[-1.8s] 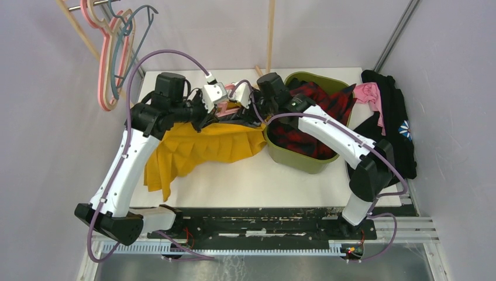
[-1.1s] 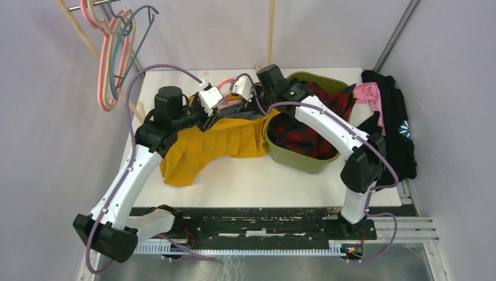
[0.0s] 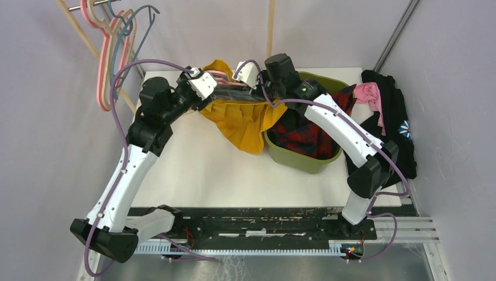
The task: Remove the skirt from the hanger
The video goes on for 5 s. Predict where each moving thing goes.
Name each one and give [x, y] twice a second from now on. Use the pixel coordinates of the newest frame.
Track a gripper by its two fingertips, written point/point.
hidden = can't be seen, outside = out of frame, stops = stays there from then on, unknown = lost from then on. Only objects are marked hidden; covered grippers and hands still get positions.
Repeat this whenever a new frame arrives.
yellow pleated skirt: [242, 109] [242, 107] [238, 108] [237, 106] [238, 108] [239, 108] [239, 111] [235, 118] [231, 127] [230, 136] [230, 134]
pink plastic hanger: [226, 84] [229, 86] [229, 84] [230, 79] [230, 83] [231, 83] [232, 82] [232, 87] [233, 97] [233, 107] [230, 106]
robot's left gripper: [202, 74]/[214, 88] [216, 87]/[224, 101] [220, 90]/[227, 104] [217, 80]/[227, 101] [219, 76]/[229, 96] [226, 75]/[230, 84] [232, 80]/[235, 86] [235, 85]/[238, 89] [243, 100]/[244, 102] [232, 114]/[233, 115] [215, 119]/[220, 126]
robot's right gripper: [260, 89]/[262, 85] [264, 89]/[265, 85] [264, 88]/[266, 84] [266, 85]/[268, 81] [264, 88]/[266, 84] [266, 89]/[267, 85] [268, 87]/[270, 83] [268, 82]/[270, 77] [266, 93]/[267, 89] [266, 97]/[267, 93] [262, 98]/[262, 94]

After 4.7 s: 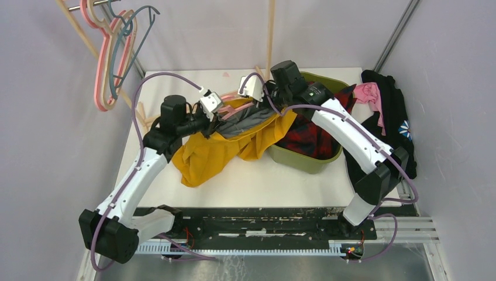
yellow pleated skirt: [230, 138] [230, 130] [232, 114] [242, 106] [241, 107] [240, 109] [242, 111] [244, 112] [241, 116] [233, 121] [229, 123]
pink plastic hanger: [233, 111] [228, 102] [229, 83] [231, 79] [231, 82] [232, 83] [233, 83] [233, 85] [231, 89] [228, 91] [225, 95]
robot's left gripper: [224, 121]/[224, 122] [212, 113]/[225, 130] [214, 89]/[228, 109] [221, 91]/[235, 108] [216, 78]/[226, 93] [224, 82]/[231, 95] [231, 78]/[235, 86] [239, 89]/[239, 89] [234, 94]/[234, 94] [228, 97]/[228, 97] [226, 97]/[226, 97]
robot's right gripper: [265, 101]/[266, 97] [266, 91]/[267, 87] [267, 84]/[268, 80] [269, 82]/[270, 78] [270, 85]/[272, 82] [271, 87]/[273, 83] [273, 89]/[274, 85] [276, 81]/[278, 77] [259, 78]/[269, 61] [251, 75]/[261, 58] [251, 83]/[257, 73]

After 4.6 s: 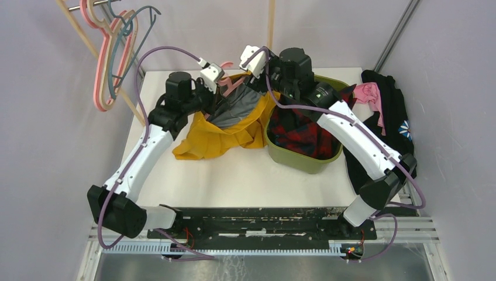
yellow pleated skirt: [230, 122] [229, 124] [228, 125] [226, 125] [227, 120] [228, 115] [241, 98] [250, 88] [252, 92] [252, 97] [268, 82]
pink plastic hanger: [227, 92] [225, 96] [222, 100] [221, 102] [221, 99] [221, 96] [231, 80] [233, 79] [223, 99] [207, 115] [204, 115]
robot's left gripper: [227, 99]/[227, 99] [225, 98]/[225, 98] [218, 113]/[218, 113] [208, 107]/[208, 107] [212, 102]/[212, 102] [232, 85]/[232, 85] [242, 81]/[242, 81] [249, 59]/[249, 59] [230, 95]/[230, 95] [201, 114]/[201, 114] [205, 116]/[205, 116]
robot's right gripper: [250, 78]/[259, 61] [253, 78]/[253, 78] [257, 53]/[257, 53] [258, 54]/[258, 54] [259, 54]/[259, 54] [240, 58]/[240, 58] [245, 51]/[245, 51] [240, 62]/[240, 62] [245, 76]/[245, 76] [275, 50]/[275, 50] [298, 20]/[298, 20]

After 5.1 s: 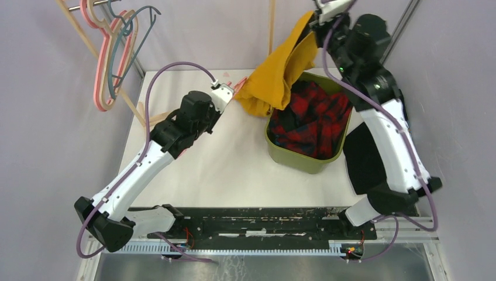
yellow pleated skirt: [277, 74] [341, 106] [301, 131] [300, 130] [299, 122] [304, 120] stops
pink plastic hanger: [209, 116] [218, 111] [219, 111] [215, 107] [209, 102] [206, 92] [203, 86] [205, 59] [204, 40] [195, 31] [186, 26]
robot's left gripper: [211, 114]/[211, 114] [219, 110]/[219, 110] [219, 109]/[219, 109] [215, 106]/[215, 106] [211, 100]/[211, 100] [206, 94]/[206, 94] [208, 87]/[208, 87] [202, 59]/[202, 59] [202, 35]/[202, 35] [193, 25]/[193, 25] [175, 14]/[175, 14]
robot's right gripper: [316, 11]/[316, 11] [376, 11]/[376, 11] [314, 75]/[314, 75] [302, 120]/[302, 120] [304, 106]/[304, 106] [315, 100]/[323, 102] [319, 56]/[329, 57] [310, 29]/[318, 29] [307, 12]/[313, 13] [306, 9]/[311, 11] [306, 7]/[310, 9]

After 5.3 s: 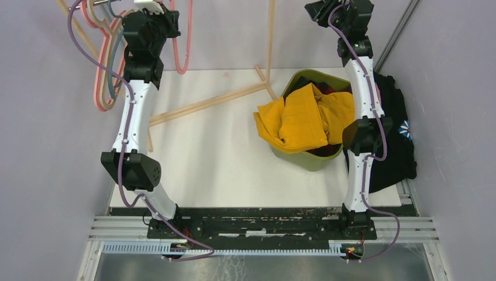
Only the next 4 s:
pink plastic hanger: [181, 23] [184, 22] [181, 24] [176, 27] [165, 27] [159, 28] [162, 31] [165, 37] [164, 35]
robot's left gripper: [177, 12]/[177, 12] [180, 12]/[180, 12] [178, 19]/[178, 19] [168, 20]/[168, 20] [157, 25]/[157, 25] [143, 33]/[166, 25] [155, 42]/[178, 38] [164, 67]/[188, 66] [179, 99]/[202, 99]
robot's right gripper: [306, 6]/[310, 8] [306, 7]/[311, 9] [306, 7]/[310, 8] [307, 6]/[311, 8] [306, 11]/[309, 12] [305, 12]/[309, 14] [305, 14]/[309, 16] [304, 16]/[309, 17] [284, 56]/[292, 55]

